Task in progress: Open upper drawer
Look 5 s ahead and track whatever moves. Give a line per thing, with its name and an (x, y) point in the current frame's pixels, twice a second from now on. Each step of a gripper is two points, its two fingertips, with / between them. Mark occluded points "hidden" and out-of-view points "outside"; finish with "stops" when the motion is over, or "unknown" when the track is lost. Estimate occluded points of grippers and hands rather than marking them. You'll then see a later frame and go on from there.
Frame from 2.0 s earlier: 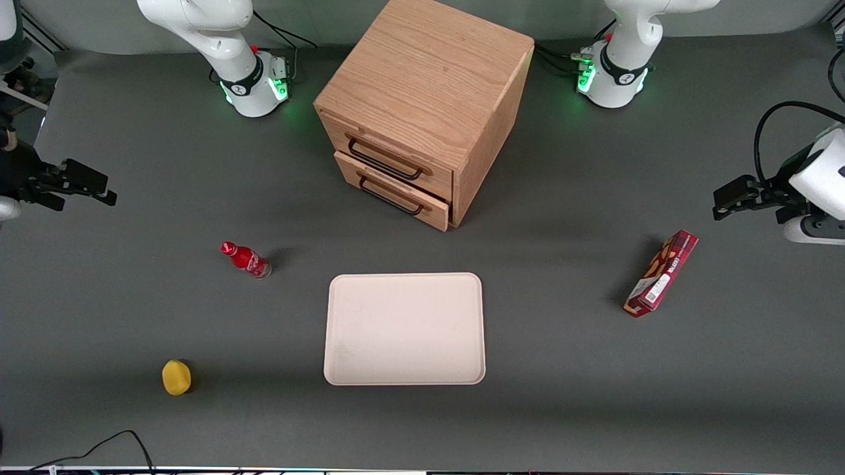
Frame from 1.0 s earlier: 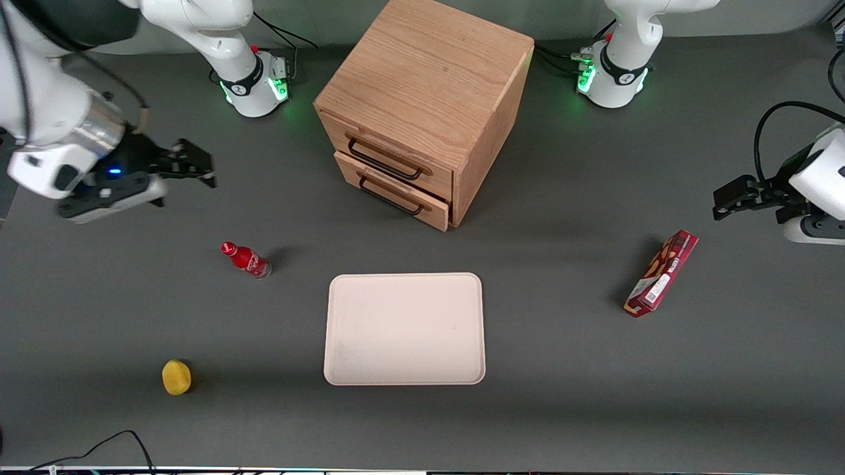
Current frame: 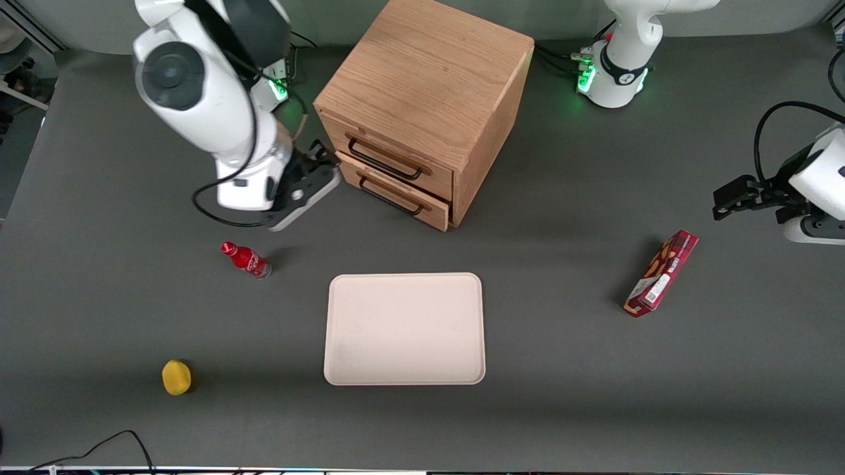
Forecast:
wooden upper drawer with black handle: (416, 104) (416, 104) (416, 104) (416, 104) (416, 104) (416, 104) (416, 104) (416, 105) (413, 109) (407, 119) (399, 130)
gripper: (294, 211)/(332, 180) (344, 197)/(369, 158) (358, 199)/(378, 161) (363, 198)/(383, 161) (367, 198)/(386, 161) (370, 200)/(388, 163) (373, 204)/(391, 167) (376, 206)/(394, 170) (373, 212)/(391, 177) (366, 220)/(384, 185) (357, 233)/(376, 197)

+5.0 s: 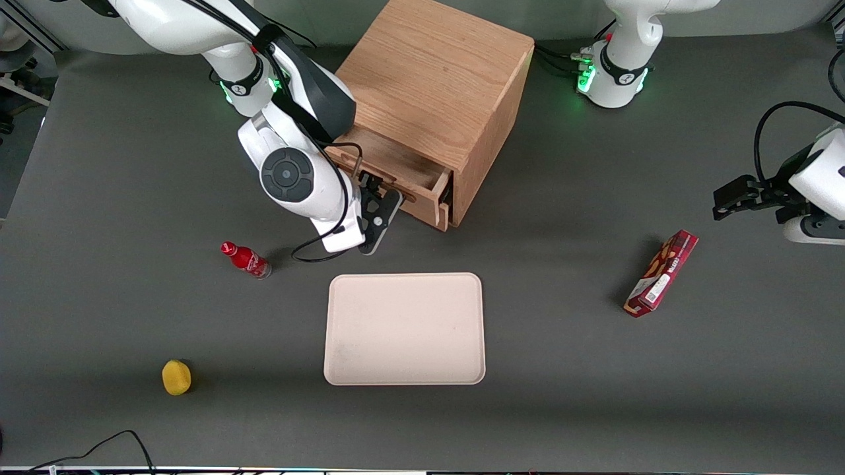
wooden upper drawer with black handle: (400, 129) (392, 143) (384, 156) (377, 168) (372, 178) (367, 185) (364, 190) (361, 195) stops
gripper: (357, 232)/(377, 196) (347, 250)/(368, 215) (335, 264)/(356, 228) (323, 276)/(344, 239) (313, 283)/(334, 247) (309, 292)/(331, 256) (308, 300)/(330, 263) (302, 306)/(325, 269) (297, 309)/(320, 271) (294, 310)/(316, 272) (282, 303)/(305, 264)

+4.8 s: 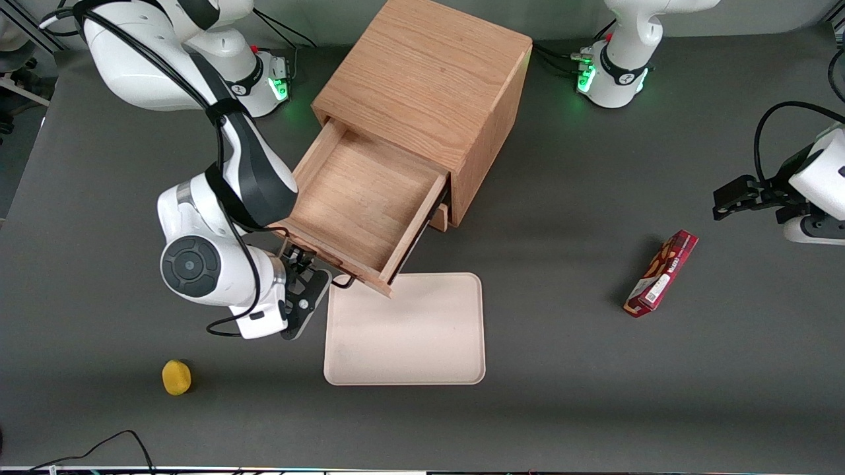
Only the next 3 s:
gripper: (288, 307)/(310, 268) (268, 293)/(293, 252) (233, 253)/(265, 208) (156, 211)/(202, 174) (113, 178)/(165, 162) (84, 171)/(138, 159) (78, 169)/(132, 157)

